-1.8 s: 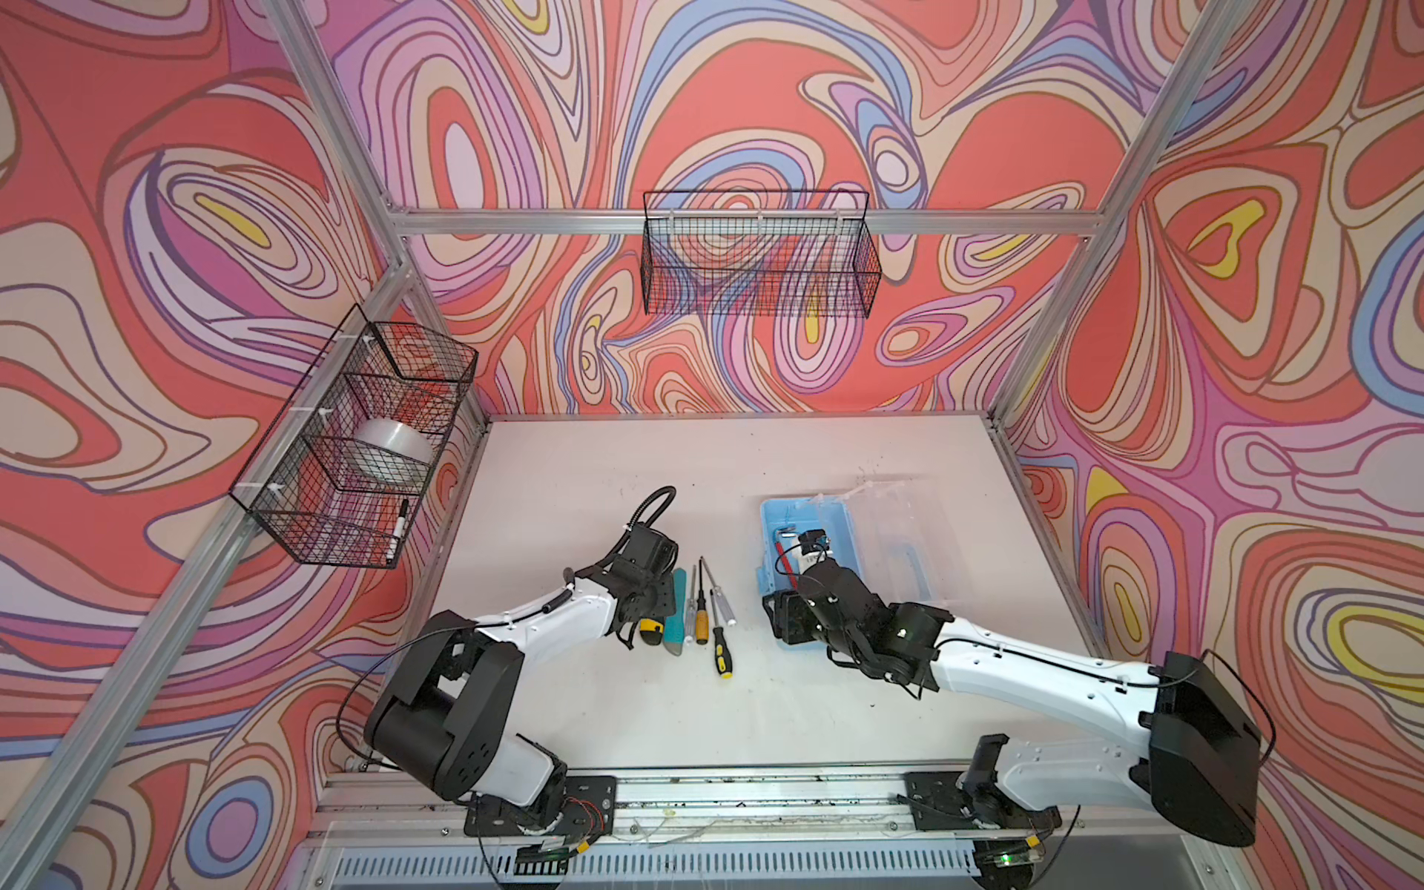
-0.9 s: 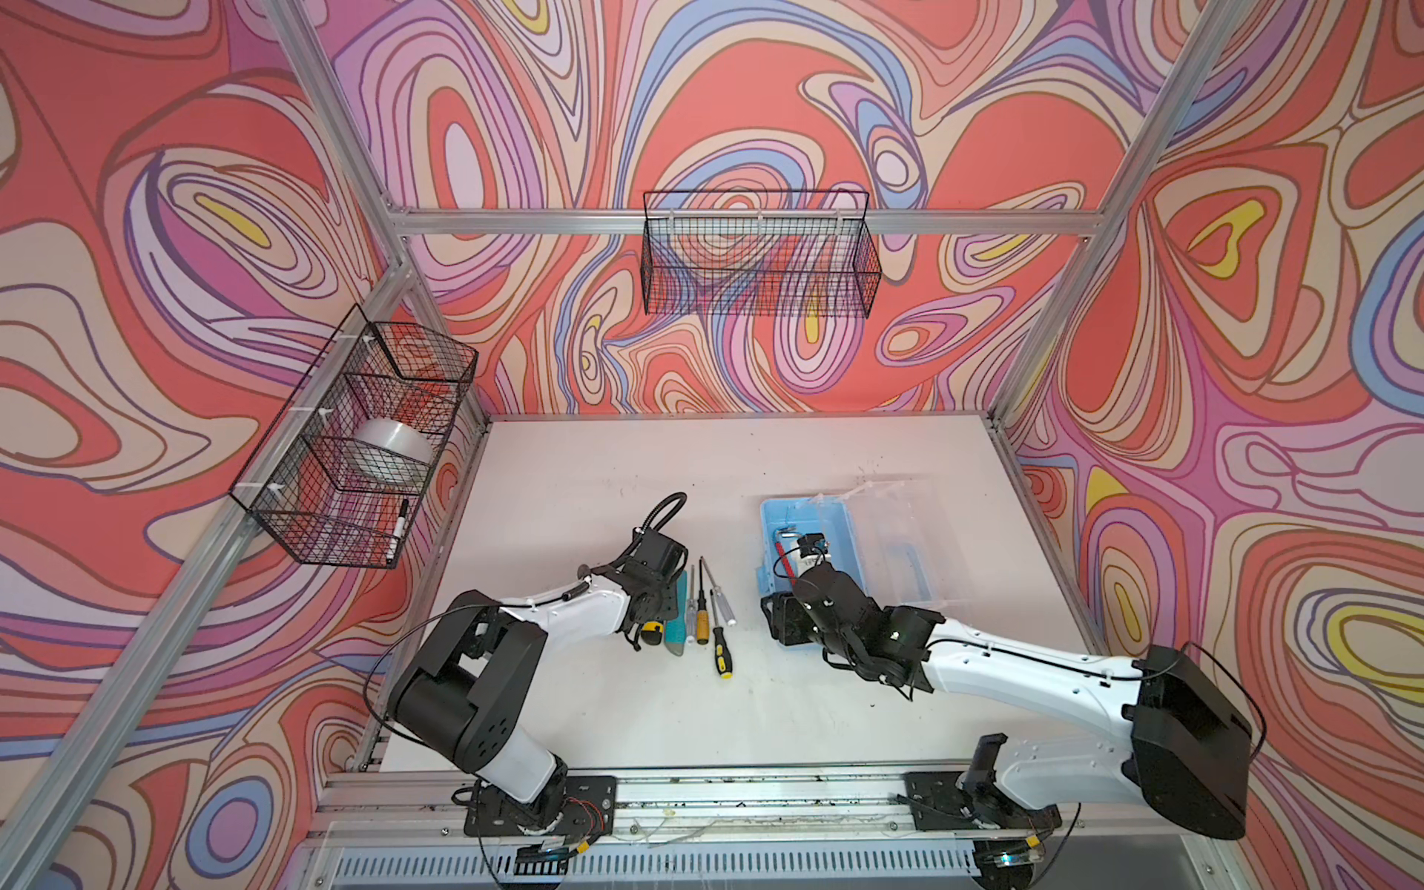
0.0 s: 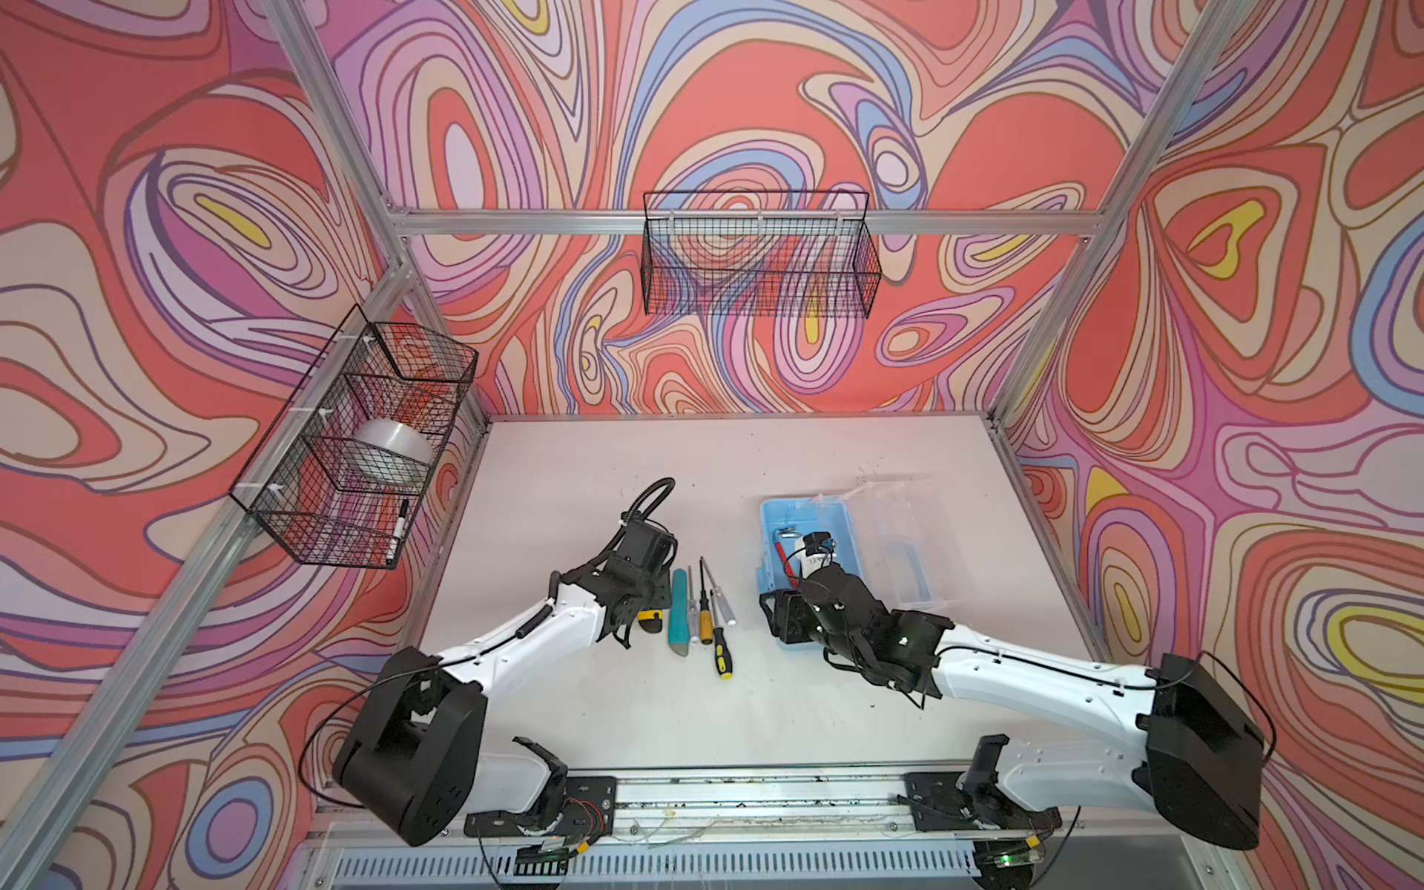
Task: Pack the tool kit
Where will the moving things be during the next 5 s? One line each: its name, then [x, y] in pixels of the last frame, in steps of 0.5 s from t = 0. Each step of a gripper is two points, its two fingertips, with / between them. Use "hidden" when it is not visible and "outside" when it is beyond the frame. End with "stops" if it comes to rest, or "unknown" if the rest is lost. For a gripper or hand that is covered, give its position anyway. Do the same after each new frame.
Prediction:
yellow and black utility knife: [652, 594] [728, 558] [843, 550] [857, 554] [870, 556] stops
robot's left gripper: [640, 583]/[657, 581] [719, 552]/[736, 551] [834, 543]/[851, 543] [852, 545]/[868, 543] [855, 546]/[877, 543] [829, 521]/[854, 521] [717, 535]/[743, 536] [650, 572]/[680, 573] [667, 595]/[693, 597] stops
robot's right gripper: [761, 597]/[790, 595] [840, 566]/[871, 568] [878, 574]/[910, 578] [879, 574]/[910, 578] [873, 577]/[909, 581] [861, 578]/[896, 580] [812, 584]/[843, 581] [763, 602]/[793, 596] stops

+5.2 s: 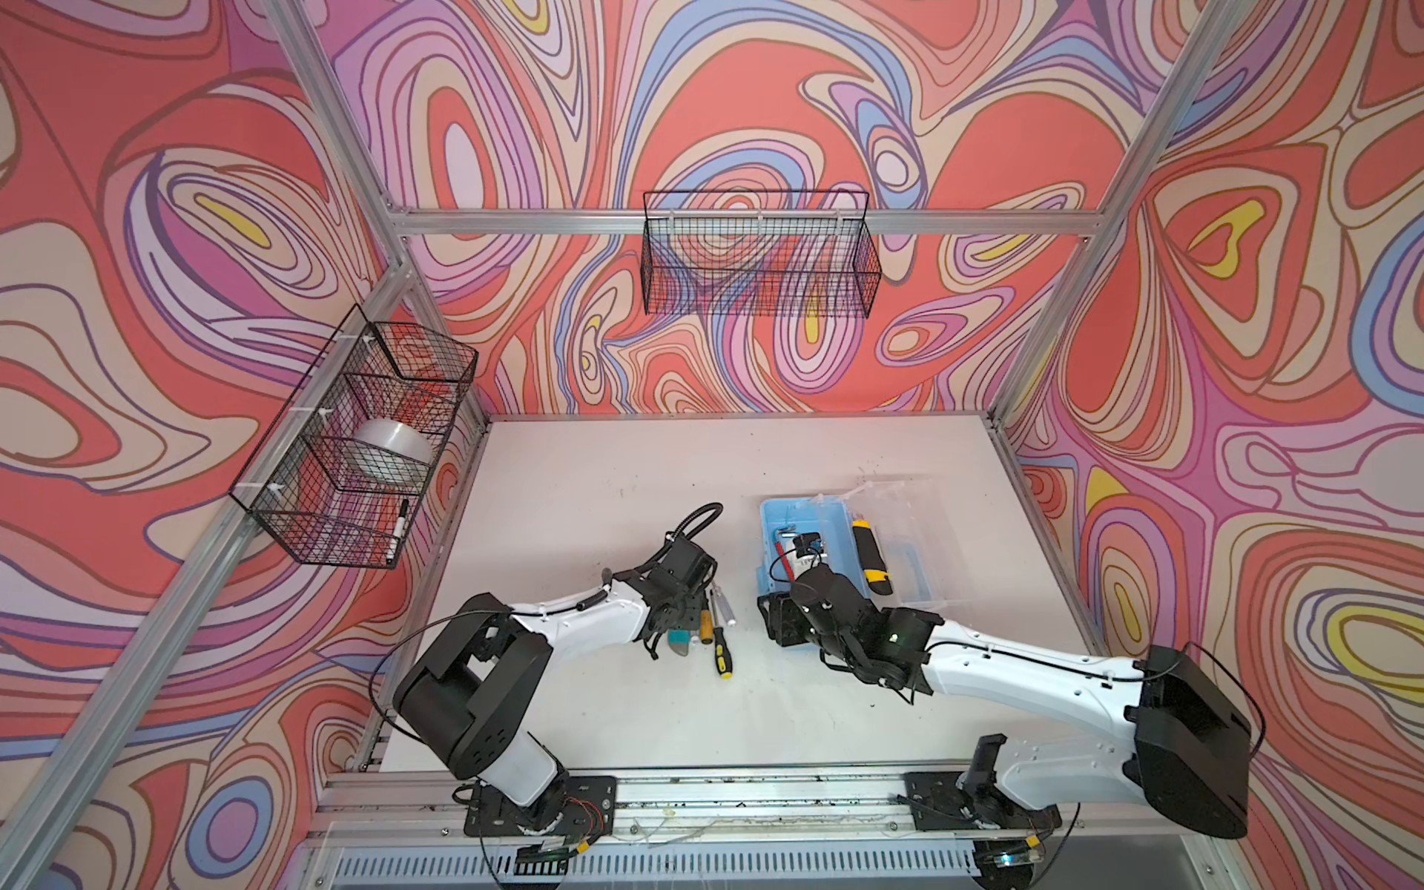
teal utility knife: [679, 610] [677, 608] [675, 606] [689, 593] [772, 570] hidden hidden [843, 550] stops
robot's left gripper: [666, 603]/[686, 605] [669, 606]/[688, 608] [671, 605]/[684, 606] [672, 583]/[686, 583] [792, 564]/[805, 564] [847, 540]/[860, 539] [845, 541]/[862, 539] [837, 541]/[856, 540] [758, 530]/[778, 531] [648, 568]/[668, 565] [634, 597]/[652, 592]
robot's right gripper: [759, 601]/[788, 596] [754, 604]/[783, 600] [754, 607]/[782, 603] [760, 595]/[788, 591] [833, 568]/[863, 568] [856, 571]/[887, 572] [848, 581]/[880, 581] [843, 584]/[874, 584] [791, 591]/[819, 587] [719, 613]/[746, 603] [692, 637]/[715, 627]

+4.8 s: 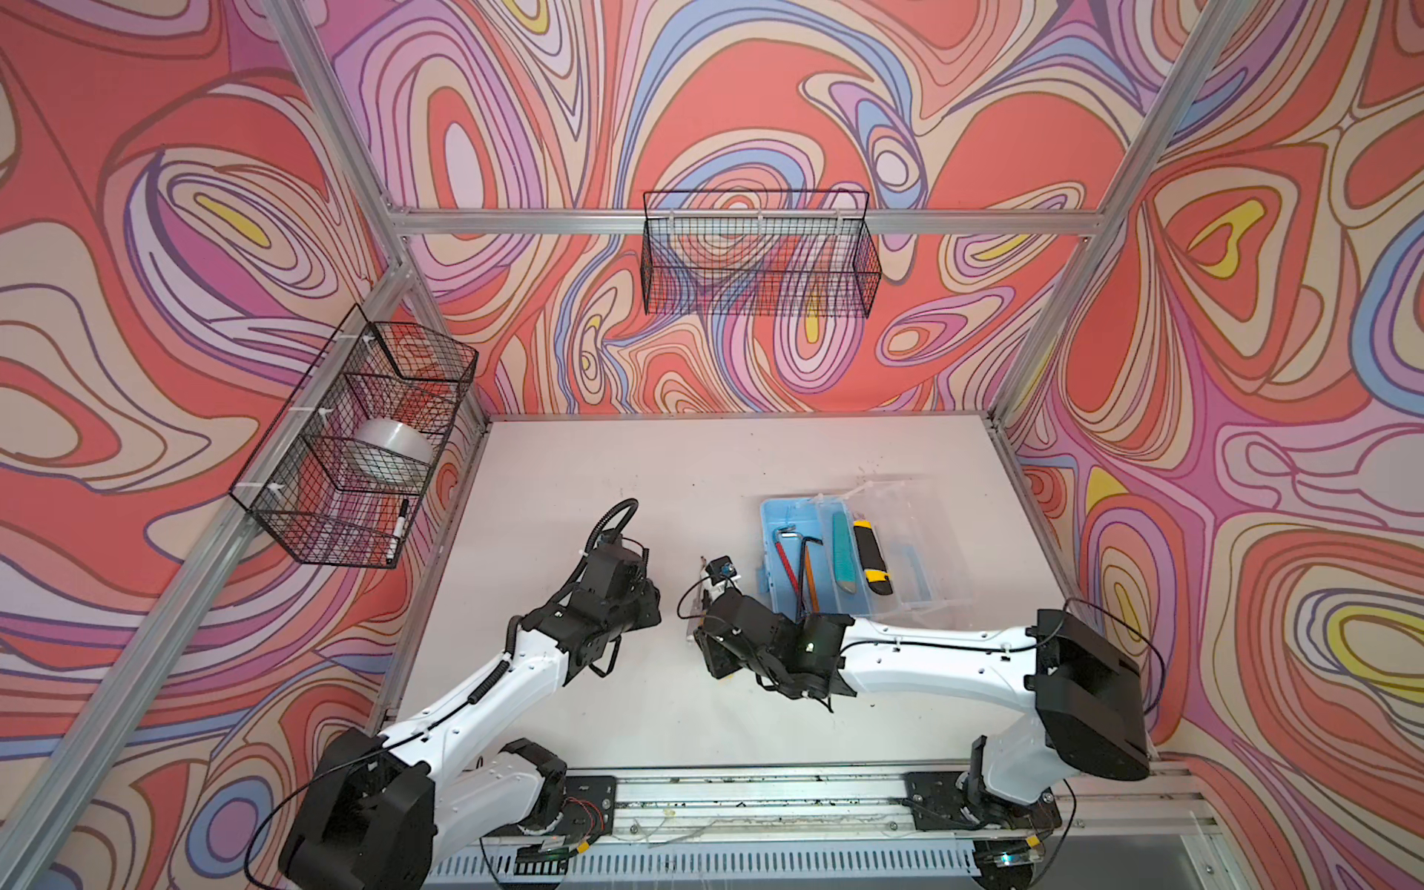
robot's right gripper: [696, 633]/[721, 623] [698, 640]/[721, 631] [708, 651]/[731, 642] [711, 659]/[734, 650] [716, 656]/[735, 650] [725, 656]/[736, 652] [748, 627]/[760, 623] [890, 553]/[904, 554] [909, 564]/[922, 564] [901, 570]/[914, 570] [896, 572]/[920, 572]

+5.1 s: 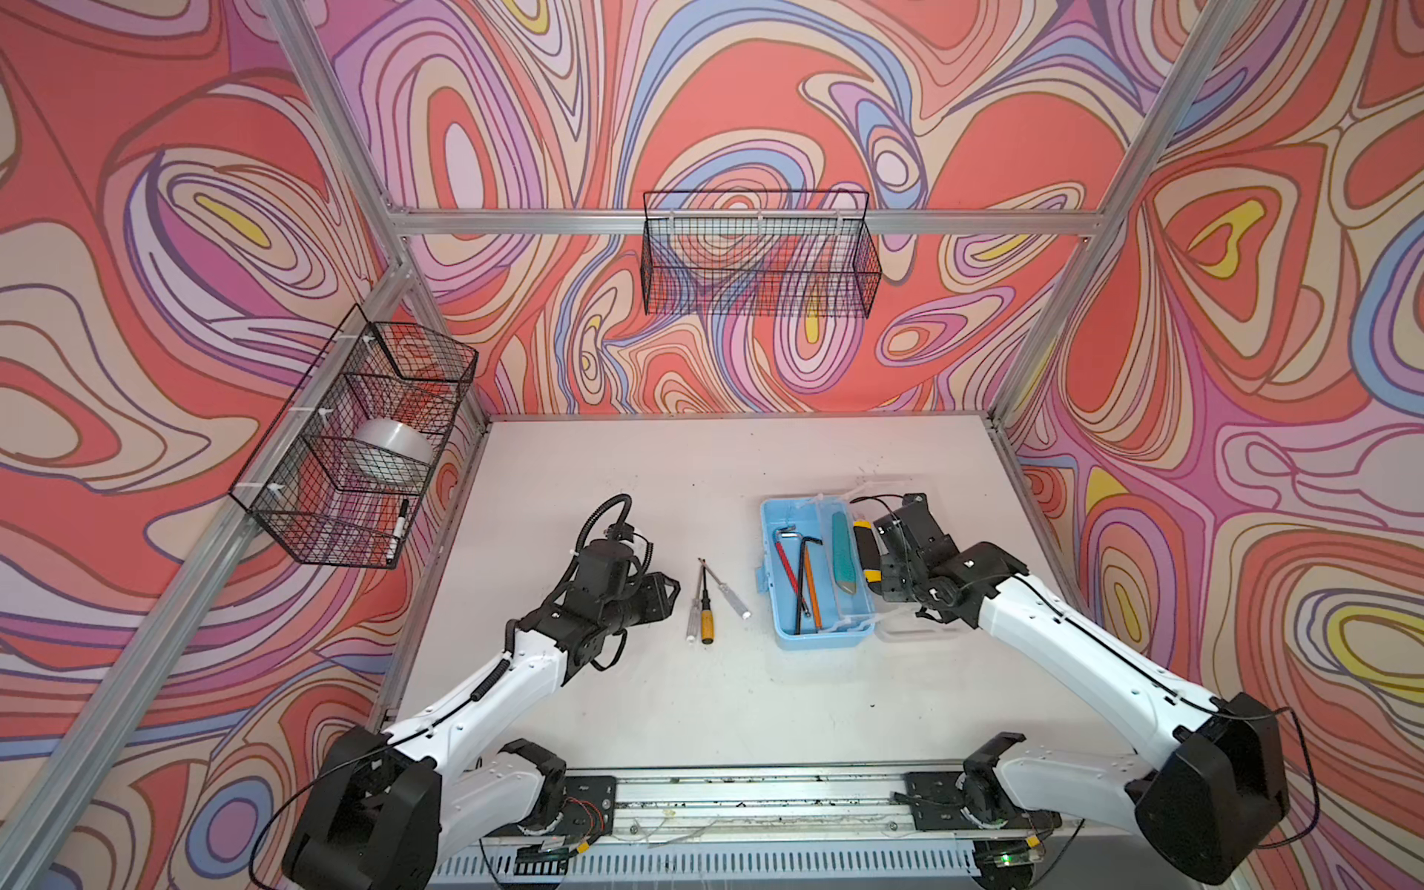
clear-handled screwdriver: [725, 590] [725, 590] [725, 590] [725, 590] hidden hidden [721, 563] [814, 515] hidden hidden hidden
robot's right gripper: [896, 572]/[921, 572] [842, 536]/[862, 535] [744, 585]/[754, 581] [726, 594]/[739, 587] [726, 602]/[737, 597] [728, 601]/[734, 598] [723, 603]/[729, 601] [789, 532]/[796, 531] [888, 534]/[896, 533] [900, 562]/[908, 562] [892, 569]/[908, 568]

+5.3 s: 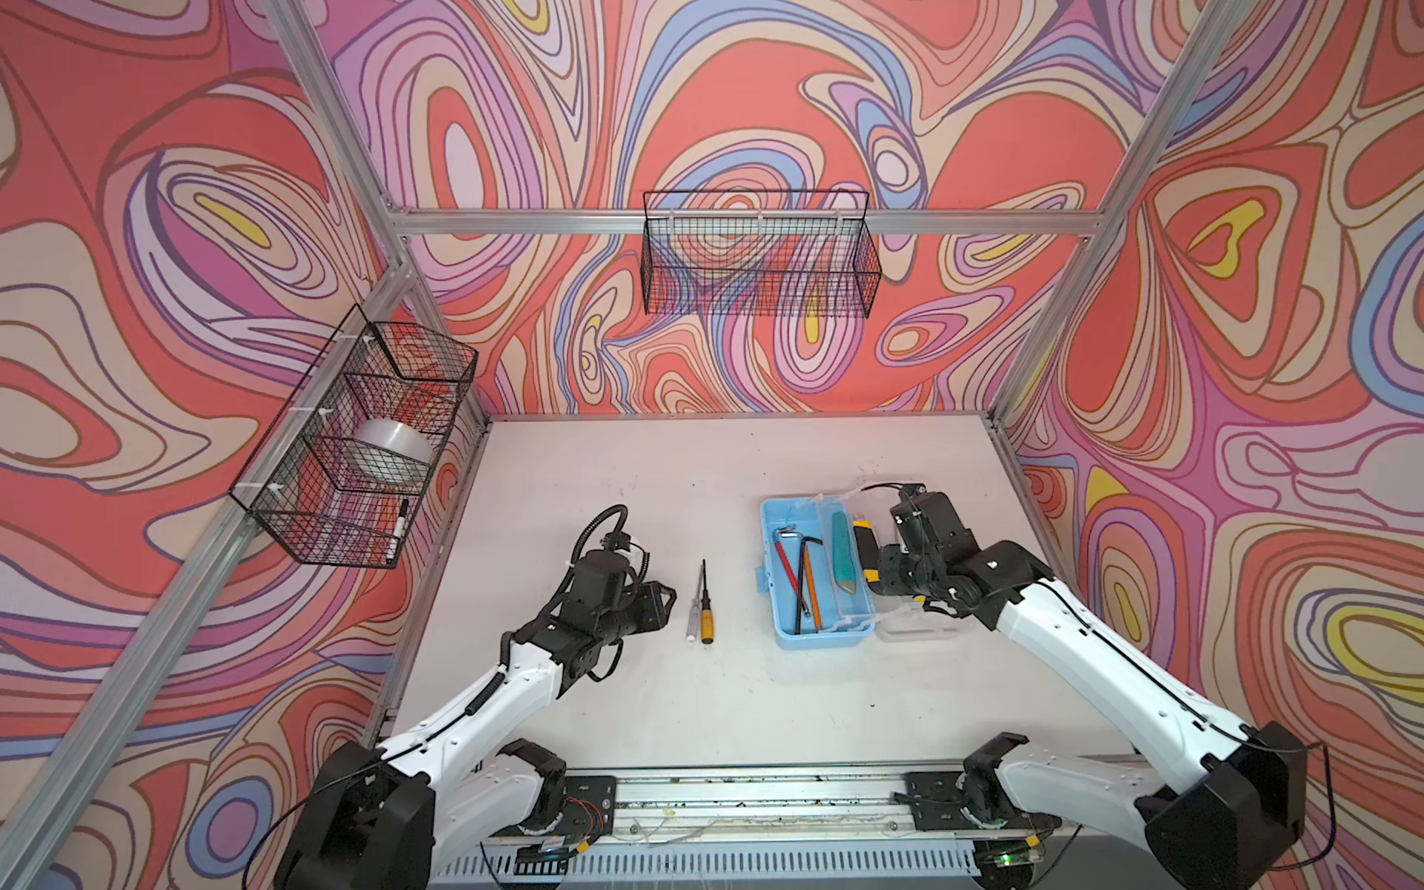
orange-handled screwdriver: [705, 603] [705, 603] [705, 603] hidden hidden hidden hidden [794, 514] hidden hidden hidden
robot's left gripper: [655, 598]/[673, 594] [679, 593]/[699, 595] [671, 602]/[691, 604] [639, 618]/[658, 617] stops
robot's right gripper: [887, 564]/[904, 563] [788, 582]/[804, 578] [739, 618]/[759, 612] [697, 621]/[717, 613] [701, 625]/[719, 617] [708, 625]/[717, 621] [715, 618]/[723, 614] [847, 536]/[858, 535] [906, 553]/[918, 552] [938, 549]/[949, 548] [934, 560]/[946, 559]

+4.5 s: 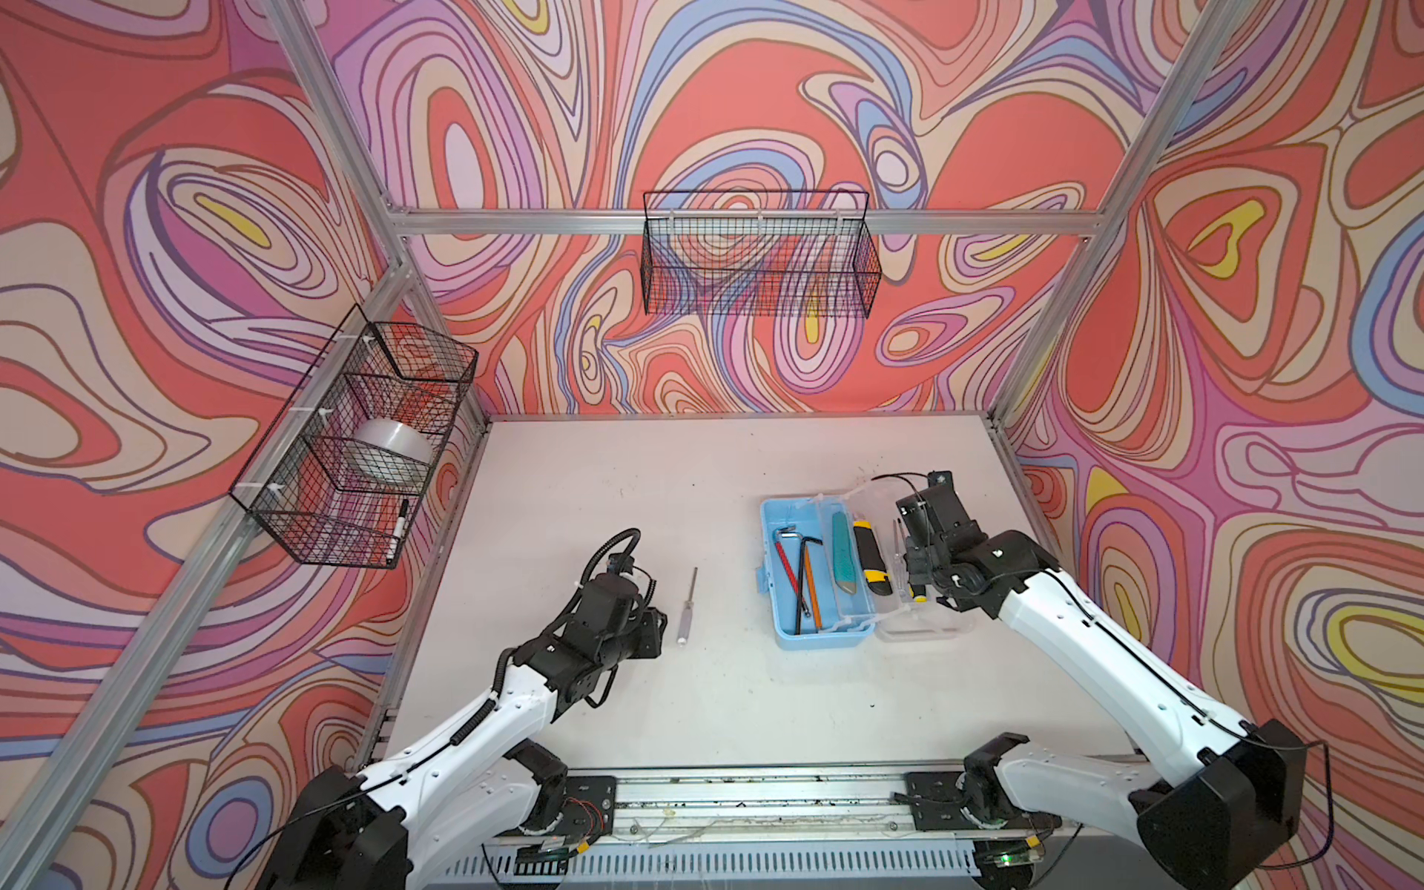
robot's right gripper: [938, 549]/[949, 548] [934, 560]/[946, 559] [932, 564]/[951, 563] [853, 536]/[872, 535] [720, 583]/[741, 583] [690, 604]/[707, 604] [678, 614]/[693, 613] [689, 617]/[698, 616] [691, 617]/[697, 615] [767, 543]/[774, 541] [945, 528]/[954, 528]

